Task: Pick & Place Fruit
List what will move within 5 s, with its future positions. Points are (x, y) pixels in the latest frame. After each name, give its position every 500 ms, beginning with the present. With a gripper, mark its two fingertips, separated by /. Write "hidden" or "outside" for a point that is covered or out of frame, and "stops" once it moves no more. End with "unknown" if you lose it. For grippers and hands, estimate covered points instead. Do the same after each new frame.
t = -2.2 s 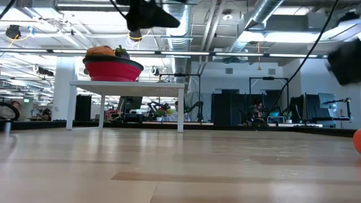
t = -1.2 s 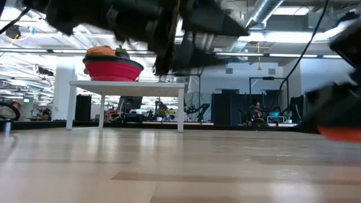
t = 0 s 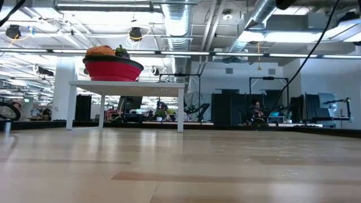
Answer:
orange tangerine: hidden hidden hidden hidden hidden (142, 93) (136, 67) (130, 41) hidden hidden (119, 60)
large orange-brown fruit: (100, 55) (100, 55) (100, 55) (100, 55) (100, 55) (100, 55) (100, 55) (100, 55) (97, 52) (95, 51) (94, 50)
dark mangosteen: (121, 55) (121, 55) (121, 55) (121, 55) hidden hidden hidden (136, 60) stops
robot's left gripper: outside outside outside outside (287, 18)/(299, 2) (140, 47)/(140, 44) (144, 9)/(149, 10) (130, 28)/(135, 31) (120, 52)/(126, 53) (115, 58)/(125, 60) (111, 41)/(123, 40)
robot's right gripper: outside outside outside outside outside/(275, 4) (297, 41)/(259, 72) (277, 51)/(241, 85) (278, 53)/(243, 88) stops

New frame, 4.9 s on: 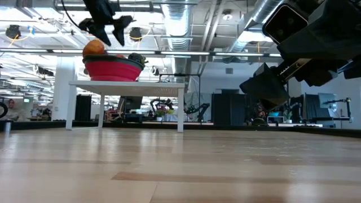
robot's left gripper: (111, 46)/(123, 46) (117, 21)/(126, 16) (90, 27)/(93, 26) (89, 41)/(89, 41) (96, 43)/(96, 43) (109, 9)/(109, 9) (135, 11)/(135, 11) (146, 26)/(146, 26) (151, 62)/(151, 62) (166, 62)/(166, 62) (147, 63)/(147, 63)
robot's right gripper: (277, 52)/(243, 89) (271, 54)/(240, 89) (269, 52)/(239, 87) (266, 39)/(236, 77) (267, 39)/(236, 77) (262, 13)/(240, 43) (264, 30)/(249, 50) (290, 25)/(276, 43) (286, 40)/(278, 53) (283, 48)/(276, 59) (277, 60)/(273, 69)

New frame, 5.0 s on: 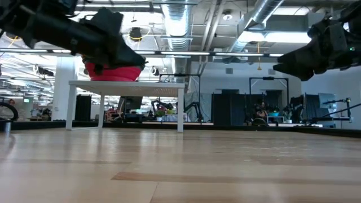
robot's left gripper: (147, 63)/(147, 63) (119, 41)/(119, 41) (95, 38)/(95, 38) (85, 48)/(85, 48) (86, 61)/(86, 61) (87, 54)/(86, 53) (92, 40)/(91, 40) (91, 46)/(91, 46) stops
robot's right gripper: (277, 60)/(273, 69) (276, 64)/(276, 65) (276, 65)/(276, 65) (276, 65)/(276, 65) (276, 66)/(276, 67) (276, 66)/(276, 67) (276, 66)/(276, 66) (276, 66)/(276, 67) (276, 66)/(276, 67) (276, 66)/(276, 67) (282, 49)/(282, 49)

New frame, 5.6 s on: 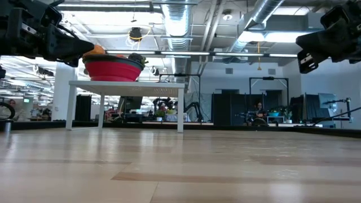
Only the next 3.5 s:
robot's right gripper: (296, 42)/(295, 42) (292, 44)/(292, 45) (288, 48)/(288, 49) stops

